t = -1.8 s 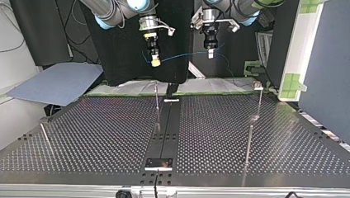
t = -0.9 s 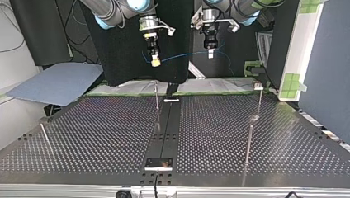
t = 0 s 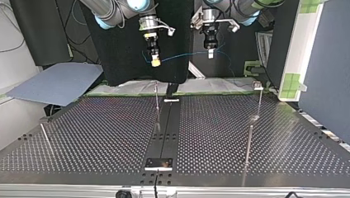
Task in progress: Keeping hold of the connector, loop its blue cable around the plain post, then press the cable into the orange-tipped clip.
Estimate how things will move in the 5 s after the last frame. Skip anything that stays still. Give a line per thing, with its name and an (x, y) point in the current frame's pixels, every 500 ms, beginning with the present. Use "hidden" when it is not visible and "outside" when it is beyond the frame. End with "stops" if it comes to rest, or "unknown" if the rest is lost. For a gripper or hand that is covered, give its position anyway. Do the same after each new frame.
blue cable: (196, 53) (196, 53) (196, 53) (196, 53) (197, 53) (202, 45) (205, 40) (205, 45) (200, 59) (200, 68) (204, 76)
yellow connector: (156, 63) (156, 63) (156, 63) (156, 63) (156, 62) (162, 54) (166, 51) (165, 57) (157, 70) (153, 79) (153, 88)
robot's left gripper: (211, 57) (211, 57) (211, 57) (211, 57) (212, 57) (220, 46) (224, 40) (226, 45) (228, 62) (241, 69) (250, 72)
robot's right gripper: (156, 63) (156, 63) (156, 63) (156, 63) (157, 63) (165, 51) (165, 51) (166, 56) (159, 71) (154, 79) (154, 88)

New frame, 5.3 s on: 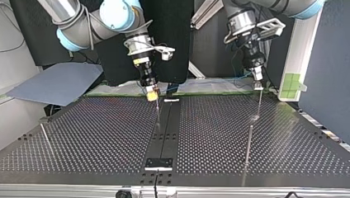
blue cable: (207, 82) (209, 94) (215, 103) (220, 116) (226, 131) (231, 143) (231, 143) (228, 139) (224, 137) (223, 135) (223, 130)
yellow connector: (152, 96) (154, 107) (155, 114) (154, 122) (156, 129) (157, 133) (159, 130) (160, 128) (162, 124) (164, 120) (169, 111)
robot's left gripper: (259, 79) (256, 92) (266, 105) (268, 120) (294, 149) (315, 175) (305, 167) (288, 158) (277, 150) (267, 144) (259, 139)
robot's right gripper: (154, 95) (156, 106) (156, 113) (157, 120) (158, 128) (158, 130) (160, 128) (161, 125) (163, 121) (166, 117) (172, 106)

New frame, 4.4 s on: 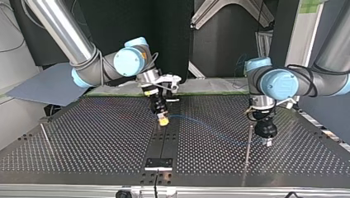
blue cable: (223, 136) (223, 131) (222, 127) (221, 123) (219, 121) (217, 118) (215, 116) (213, 115) (214, 116) (212, 116) (211, 114)
yellow connector: (164, 121) (168, 113) (172, 104) (172, 94) (169, 84) (165, 74) (158, 67) (154, 64) (152, 66) (148, 69) (145, 64)
robot's left gripper: (268, 144) (262, 140) (256, 137) (253, 135) stops
robot's right gripper: (165, 119) (171, 108) (174, 101) (176, 89) (176, 81) (168, 70) (159, 65) (155, 62) (153, 64) (149, 68) (147, 63)

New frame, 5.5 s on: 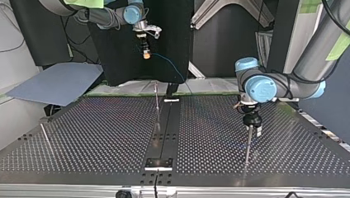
blue cable: (211, 114) (210, 116) (211, 121) (211, 120) (213, 120) (215, 120) stops
yellow connector: (147, 56) (141, 63) (133, 74) (137, 72) (139, 71) stops
robot's left gripper: (255, 132) (257, 133) (260, 133) (260, 132) (263, 131) (268, 129) (273, 128) (267, 121) (270, 118) (265, 112) (280, 118)
robot's right gripper: (148, 55) (143, 61) (134, 74) (138, 71) (140, 71) stops

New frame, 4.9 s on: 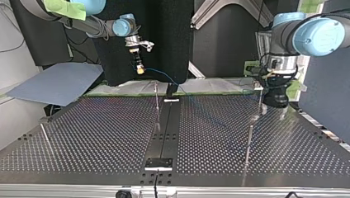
robot's left gripper: (275, 116) (293, 127) (269, 123) (263, 124) (252, 117) (257, 122) (266, 124) (262, 125) (264, 126) (271, 122) (268, 122)

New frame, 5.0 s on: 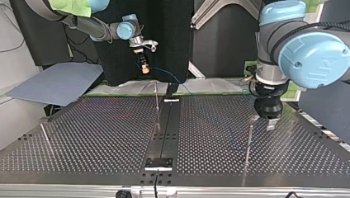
robot's left gripper: (268, 122) (247, 128) (223, 142) (215, 138) (229, 136) (224, 134) (223, 140) (227, 141) (226, 136) (225, 127) (220, 120)

